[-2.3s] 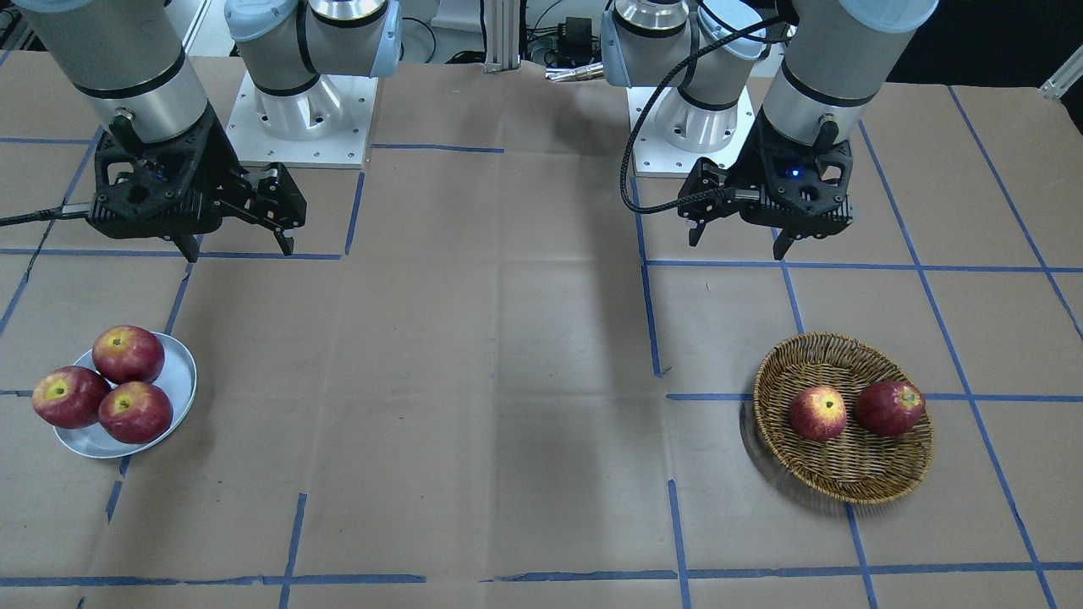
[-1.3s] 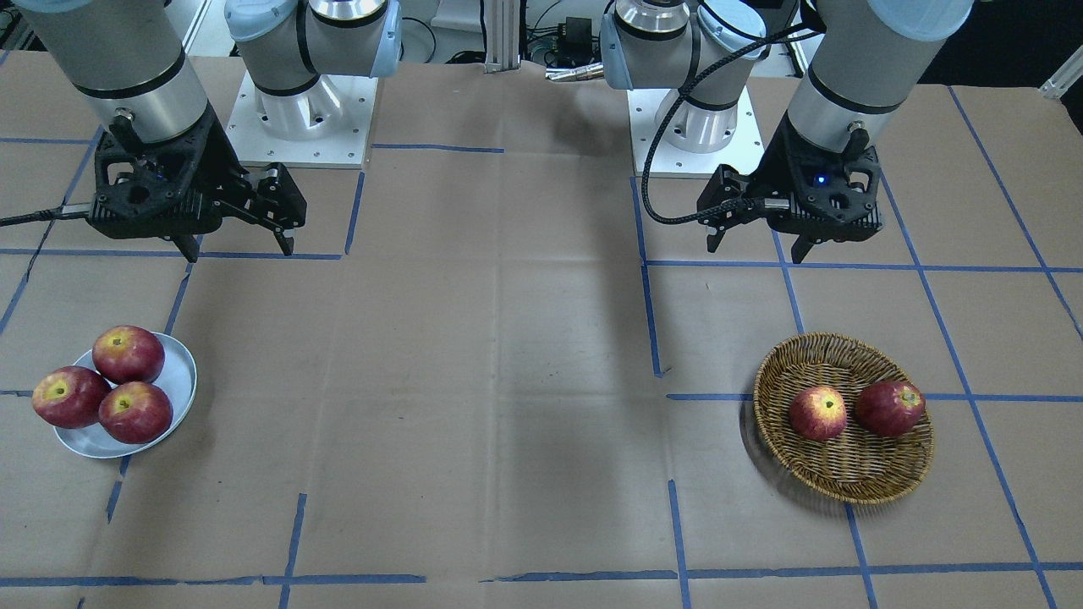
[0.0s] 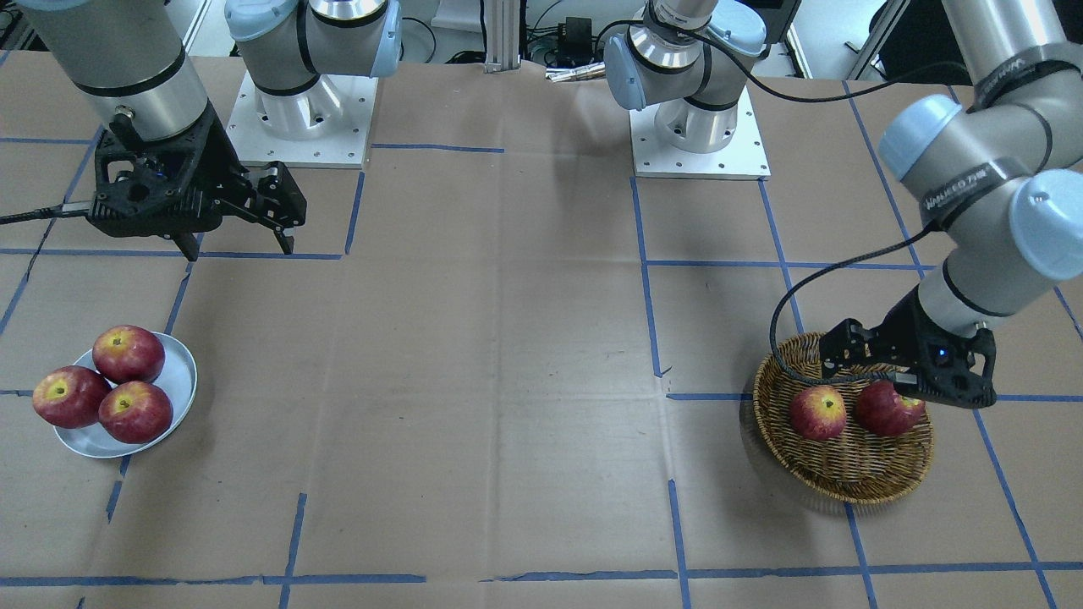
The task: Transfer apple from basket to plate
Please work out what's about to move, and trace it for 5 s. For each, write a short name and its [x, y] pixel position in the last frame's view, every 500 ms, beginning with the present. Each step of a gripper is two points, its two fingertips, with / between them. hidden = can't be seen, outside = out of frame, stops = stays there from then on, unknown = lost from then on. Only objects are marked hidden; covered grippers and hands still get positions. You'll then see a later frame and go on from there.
red-yellow apple: [817, 413] [817, 413] [820, 414] [786, 393] [748, 371] [711, 352] [671, 343] [622, 348] [580, 359] [545, 373] [509, 387]
robot's left gripper: [892, 383]/[824, 369] [875, 420]/[813, 408] [847, 412]/[791, 401] [828, 409]/[790, 403] [809, 385]/[774, 381] [709, 337]/[672, 335] [681, 331]/[643, 329] [643, 338]/[606, 337] [566, 349]/[532, 348] [528, 369]/[493, 368] [516, 386]/[479, 384]

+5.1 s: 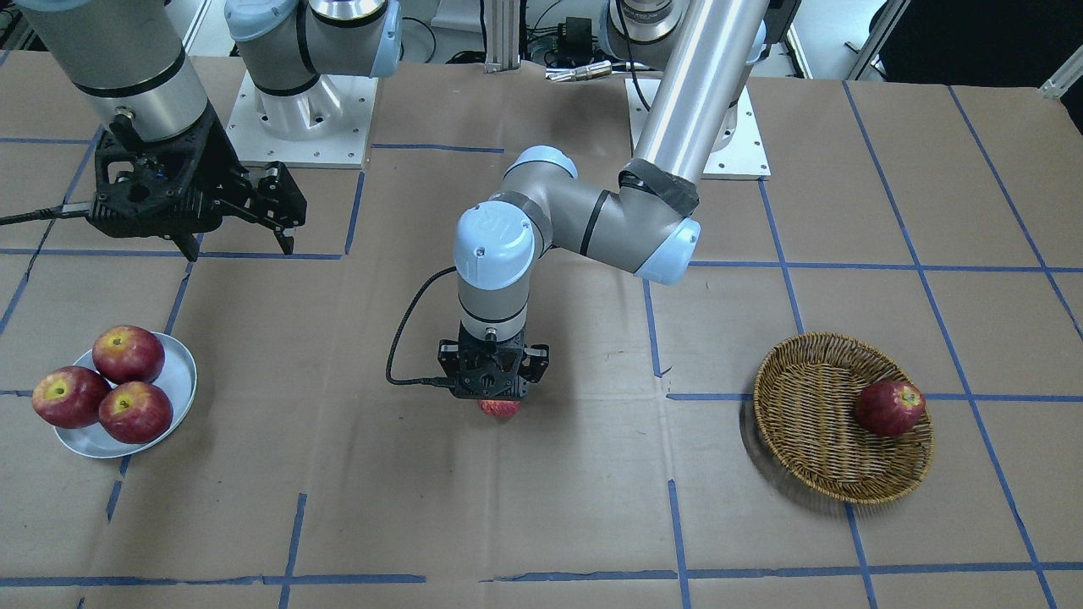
red-yellow apple: [499, 391] [499, 391] [499, 391] [499, 391] [499, 391] [499, 391] [496, 391] [474, 389] [453, 388] [402, 382] [240, 362]
robot's left gripper: [514, 388]/[476, 386] [526, 384]/[465, 381] [580, 349]/[510, 345] [700, 257]/[621, 248] [774, 216]/[693, 207] stops
robot's right gripper: [287, 248]/[201, 254] [287, 248]/[201, 254] [287, 248]/[201, 254] [290, 250]/[202, 255] [395, 291]/[313, 295] [496, 356]/[425, 359] [529, 395]/[466, 396] [526, 400]/[467, 400] [511, 404]/[476, 404] [429, 394]/[389, 393] [263, 366]/[217, 370]

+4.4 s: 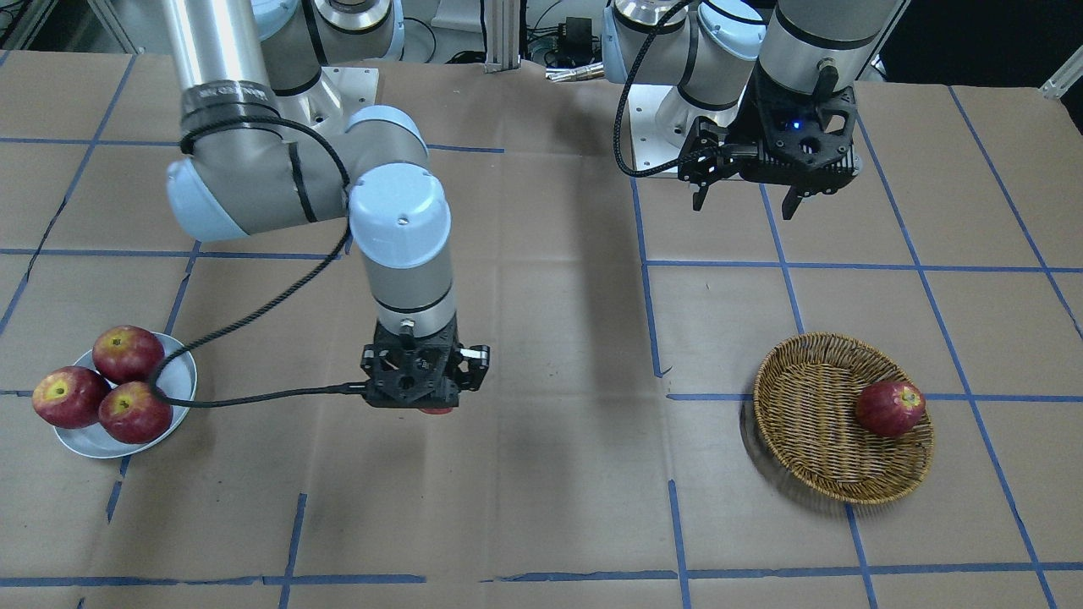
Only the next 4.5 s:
red-yellow apple: [435, 387] [268, 363] [122, 356] [76, 363] [81, 374] stops
robot's right gripper: [454, 398]/[416, 397] [295, 369]/[251, 372] [149, 360]/[103, 367] [108, 377]/[65, 386] [112, 382]/[71, 391] [110, 380]/[67, 389] [111, 372]/[32, 388] [131, 338]/[46, 352] [240, 274]/[158, 279] [294, 240]/[214, 240]

